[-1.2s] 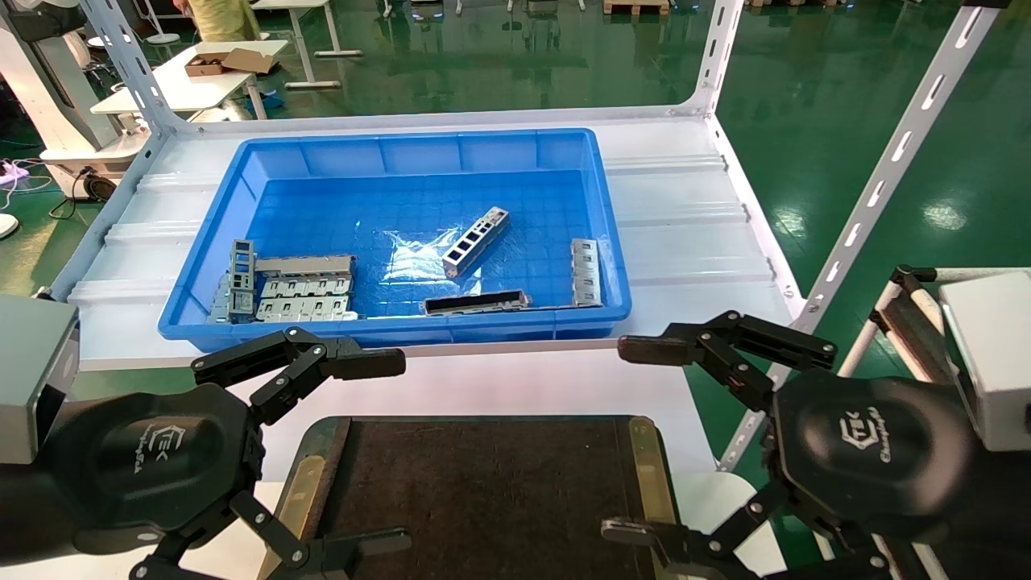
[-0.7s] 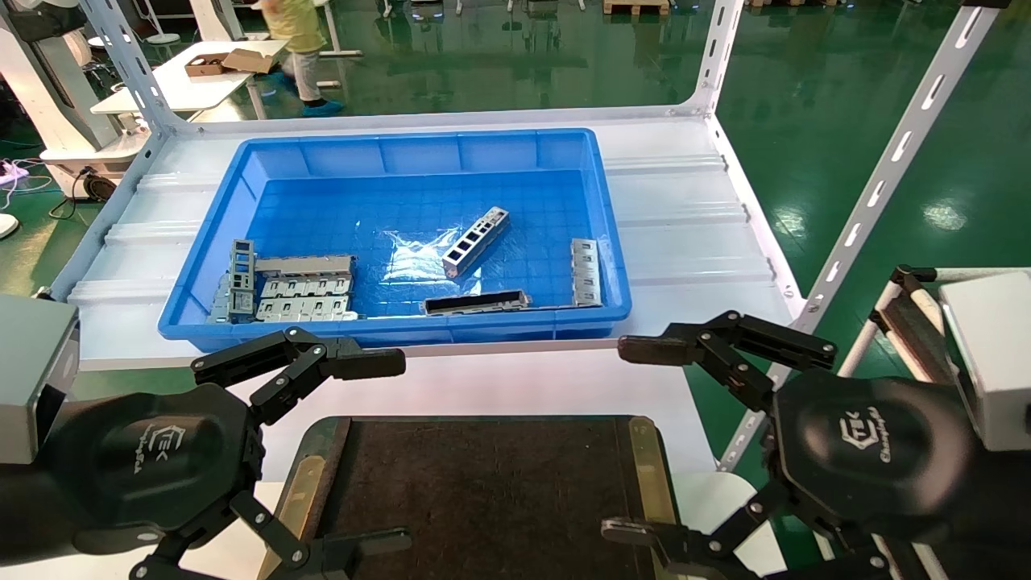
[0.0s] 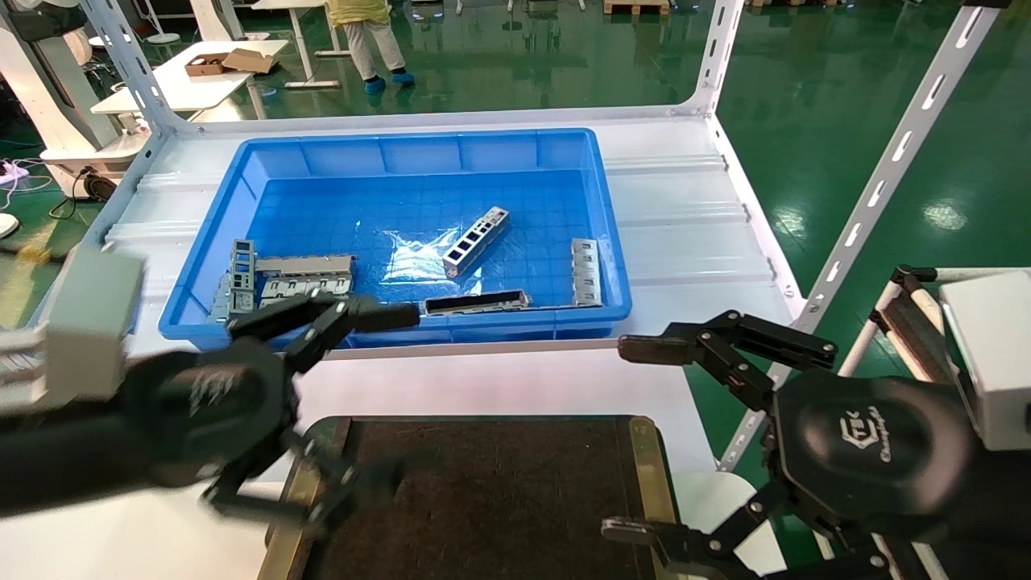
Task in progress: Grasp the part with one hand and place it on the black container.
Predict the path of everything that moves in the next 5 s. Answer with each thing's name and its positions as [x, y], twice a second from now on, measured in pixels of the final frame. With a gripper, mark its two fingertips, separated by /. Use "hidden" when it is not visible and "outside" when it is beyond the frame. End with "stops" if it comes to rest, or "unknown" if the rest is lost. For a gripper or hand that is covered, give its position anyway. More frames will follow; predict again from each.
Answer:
perforated metal bracket: [475, 240] [475, 240] [475, 240] [475, 240] [475, 240] [481, 215] [486, 190] [491, 164] [526, 181] [532, 299] [520, 434]
robot's left gripper: [396, 424]/[383, 311] [458, 289]/[423, 227] [476, 232]/[434, 192] [471, 244]/[428, 210] [472, 259]/[432, 228] [472, 263]/[444, 241] [465, 241]/[452, 232] [478, 180]/[467, 174] [497, 179]/[487, 172] [476, 318]/[468, 309] [474, 461]/[465, 454]
robot's right gripper: [626, 505]/[633, 366] [626, 505]/[633, 366] [626, 505]/[633, 366] [626, 505]/[633, 366] [621, 498]/[629, 370] [608, 472]/[615, 387] [602, 442]/[605, 411] [602, 430]/[602, 422] stops

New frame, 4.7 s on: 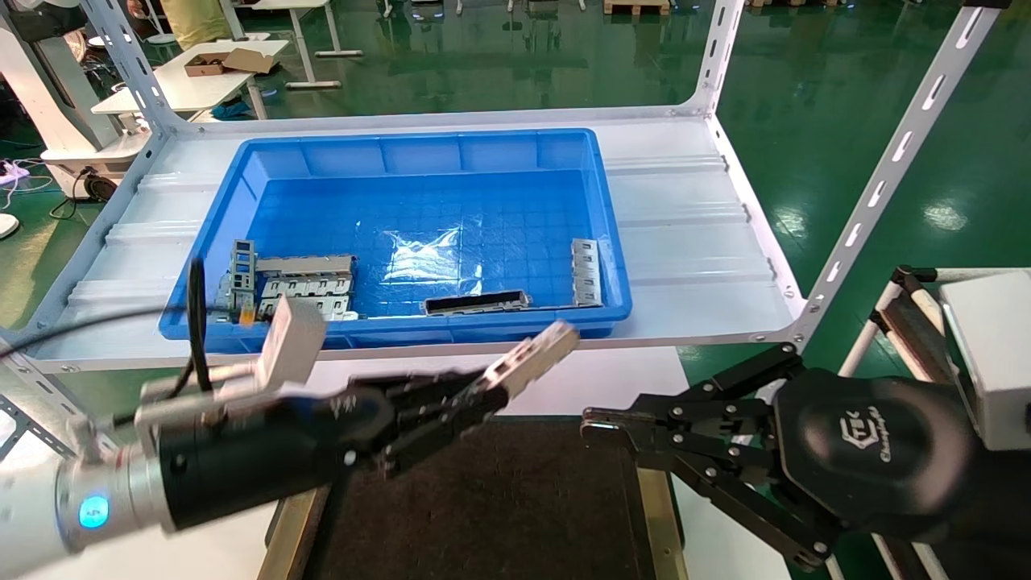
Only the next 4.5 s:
perforated metal bracket: [525, 362] [517, 482] [490, 459] [478, 484] [473, 506] [475, 516] stops
robot's left gripper: [471, 384]/[462, 375] [482, 486]/[472, 481] [477, 478]/[466, 478] [469, 498]/[457, 500] [466, 534]/[455, 537] [474, 538]/[460, 541] [484, 501]/[456, 504] [451, 488]/[410, 482] [388, 532]/[347, 505] [354, 561]/[317, 515]
robot's right gripper: [602, 429]/[602, 423] [602, 429]/[602, 423] [602, 429]/[602, 423] [602, 429]/[602, 423] [602, 429]/[602, 423] [601, 431]/[602, 421] [603, 450]/[607, 404] [613, 482]/[620, 380] [624, 503]/[632, 368] [626, 505]/[633, 366]

